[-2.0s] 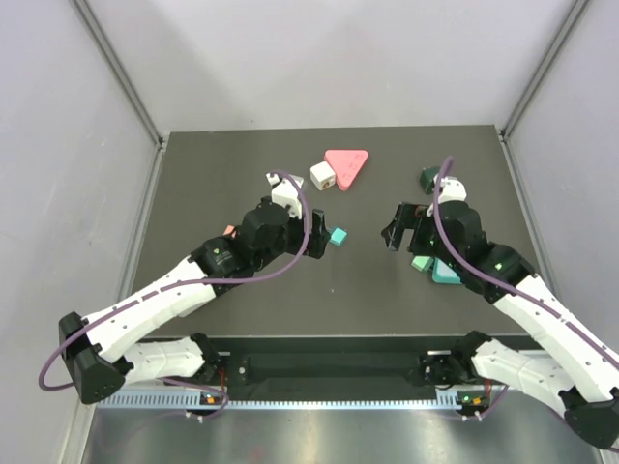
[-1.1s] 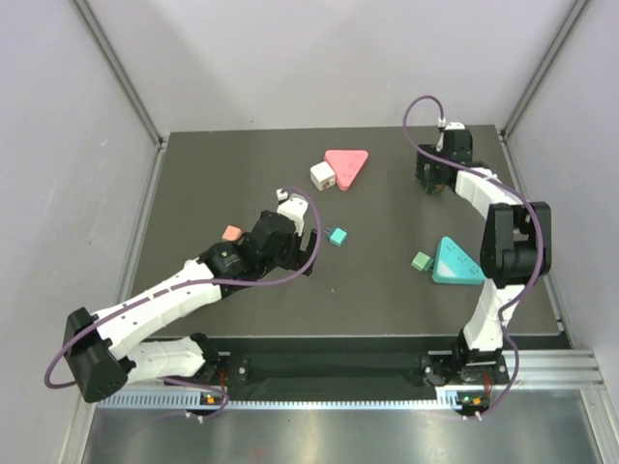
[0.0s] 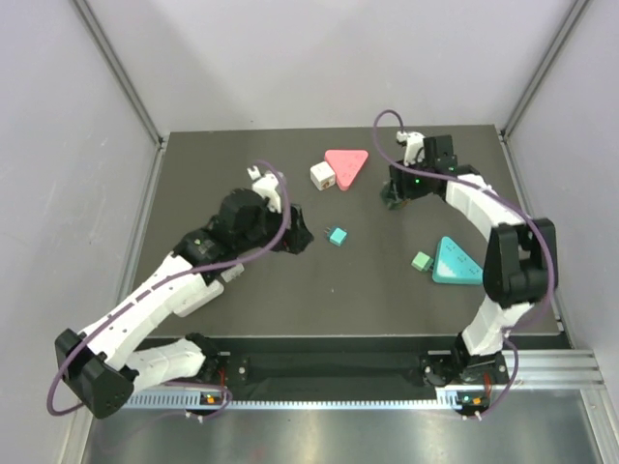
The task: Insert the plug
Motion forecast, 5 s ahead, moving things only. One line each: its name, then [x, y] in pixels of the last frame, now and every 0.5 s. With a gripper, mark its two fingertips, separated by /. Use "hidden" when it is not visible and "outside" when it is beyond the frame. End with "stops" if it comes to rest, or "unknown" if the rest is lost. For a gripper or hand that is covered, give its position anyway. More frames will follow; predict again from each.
dark green cube plug: [394, 195] [346, 249] [342, 256] [341, 256] [346, 237] [350, 215] [351, 203] [348, 200] [360, 195] [369, 201] [380, 206]
robot's left gripper: [285, 230]/[312, 236] [310, 232]/[324, 243] [326, 243]/[333, 255] [333, 251]/[337, 257] [336, 240]/[342, 239] [344, 218]/[345, 210] [348, 214]/[344, 200] [348, 214]/[342, 198] [320, 198]/[322, 180] [308, 129]/[310, 127] [320, 150]/[324, 147]
robot's right gripper: [391, 195]/[405, 190] [344, 252]/[349, 244] [341, 252]/[342, 243] [340, 253]/[340, 244] [349, 239]/[360, 214] [355, 240]/[371, 207] [347, 219]/[362, 188] [342, 211]/[352, 190] [380, 180]/[396, 172] [371, 197]/[386, 194] [373, 209]/[389, 206]

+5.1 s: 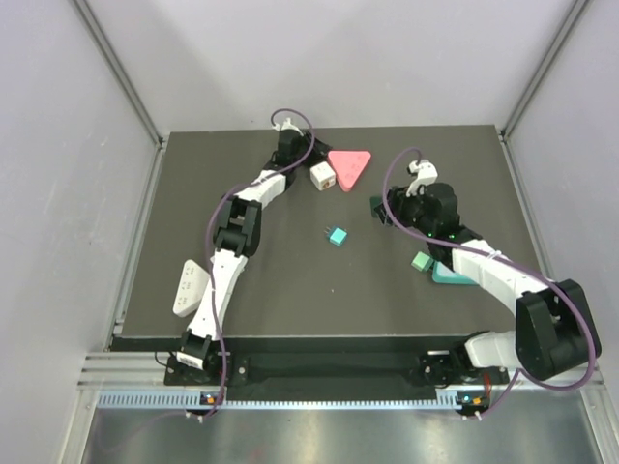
dark green cube plug: [382, 207] [412, 193] [427, 183] [414, 211] [403, 222] [404, 189] [400, 191] [396, 193] stops
pink triangular power strip: [348, 167] [376, 184] [389, 191] [385, 201] [380, 211] stops
white cube plug with picture: [323, 175] [334, 191] [341, 198] [340, 204] [338, 210] stops
robot's left gripper: [327, 151]/[331, 148] [366, 168]/[373, 164] [379, 176]/[386, 172] [380, 188]/[385, 184] [367, 188]/[380, 182] [321, 199]/[336, 192] [314, 231]/[333, 230] [292, 230]/[314, 233] [285, 226]/[309, 229] stops
robot's right gripper: [378, 207]/[395, 204] [405, 192]/[423, 190] [423, 189]/[440, 188] [403, 208]/[420, 207] [406, 232]/[424, 227] [401, 193]/[411, 177] [402, 199]/[404, 182] stops

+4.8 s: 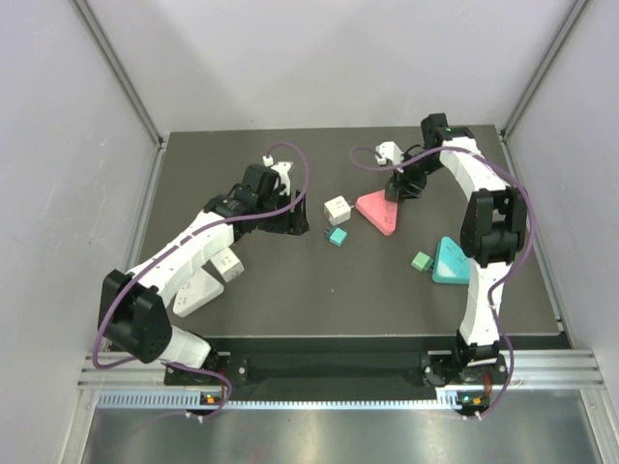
dark green cube plug: [396, 190] [396, 186] [396, 183] [395, 184] [394, 184] [394, 184] [394, 186] [395, 187] [395, 188] [389, 187] [382, 185]
pink triangular power strip: [379, 211] [379, 208] [379, 208] [379, 208] [378, 208] [378, 208] [378, 208] [377, 209] [377, 210] [373, 207] [366, 205]
robot's right gripper: [398, 198]/[399, 183] [398, 194]/[400, 179] [397, 191]/[401, 177] [396, 192]/[399, 178] [395, 192]/[398, 178] [396, 192]/[398, 178] [396, 193]/[398, 179] [398, 197]/[399, 183] [396, 197]/[398, 184] [388, 195]/[390, 181] [379, 195]/[380, 181]

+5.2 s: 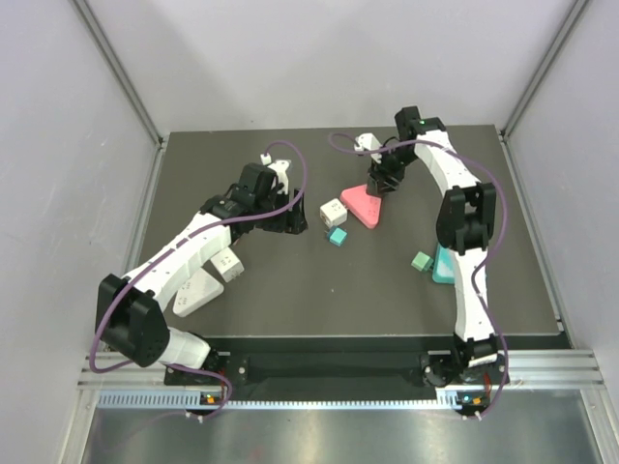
white cube plug with picture: [334, 213] [334, 213] [334, 213] [334, 212] [334, 211] [334, 210] [337, 207] [346, 201] [349, 189] stops
robot's left gripper: [283, 223]/[306, 226] [281, 223]/[306, 226] [294, 206]/[319, 210] [321, 208]/[342, 217] [319, 203]/[340, 214] [323, 193]/[343, 207] [327, 206]/[344, 213] [345, 209]/[352, 192] [350, 197]/[349, 176] [351, 196]/[349, 175] [349, 203]/[348, 178]
robot's right gripper: [377, 194]/[379, 180] [377, 188]/[384, 162] [383, 177]/[410, 163] [387, 194]/[416, 193] [387, 189]/[416, 188] [387, 191]/[416, 190] [388, 191]/[416, 191] [368, 195]/[396, 192] [343, 206]/[372, 199] [334, 193]/[360, 185] [341, 195]/[359, 186]

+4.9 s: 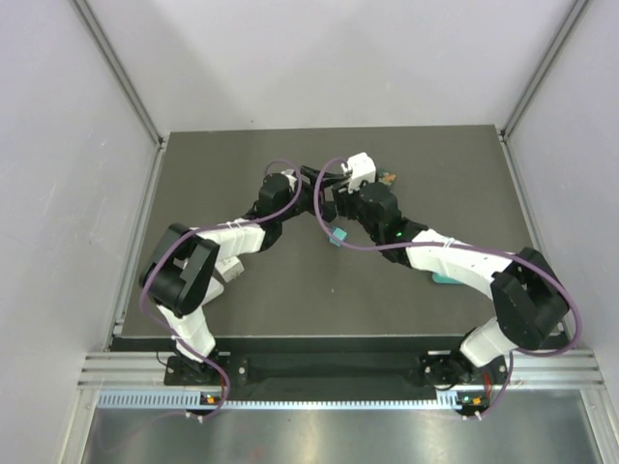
white cube plug with picture: [346, 187] [381, 177] [378, 199] [376, 201] stops
robot's left gripper: [350, 200]/[348, 176] [326, 212]/[331, 189] [287, 208]/[304, 195] [272, 216]/[292, 208] stops
robot's right gripper: [338, 194]/[357, 186] [377, 186]/[391, 176] [378, 208]/[385, 195] [372, 212]/[376, 197] [373, 214]/[378, 199] [374, 216]/[378, 202] [372, 218]/[377, 204] [370, 217]/[376, 204] [365, 217]/[374, 200] [360, 211]/[372, 188] [373, 205]/[387, 183]

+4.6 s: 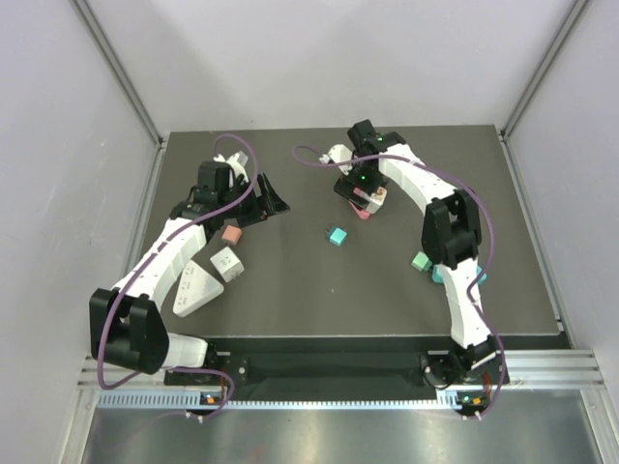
pink triangular power strip: [361, 195] [360, 195] [359, 196] [357, 193] [351, 188] [346, 184] [345, 184] [345, 184] [343, 182] stops
white cube plug with picture: [373, 199] [371, 200] [369, 202] [364, 200] [357, 195] [352, 191] [350, 189] [352, 188] [348, 187] [344, 186] [341, 185]
robot's right gripper: [359, 209]/[372, 186] [375, 209]/[389, 187] [370, 210]/[379, 189] [369, 203]/[374, 192] [357, 198]/[364, 187] [350, 195]/[358, 183] [352, 190]/[368, 169] [359, 171]/[359, 171] [351, 180]/[351, 180] [346, 171]/[346, 171] [339, 182]/[339, 182]

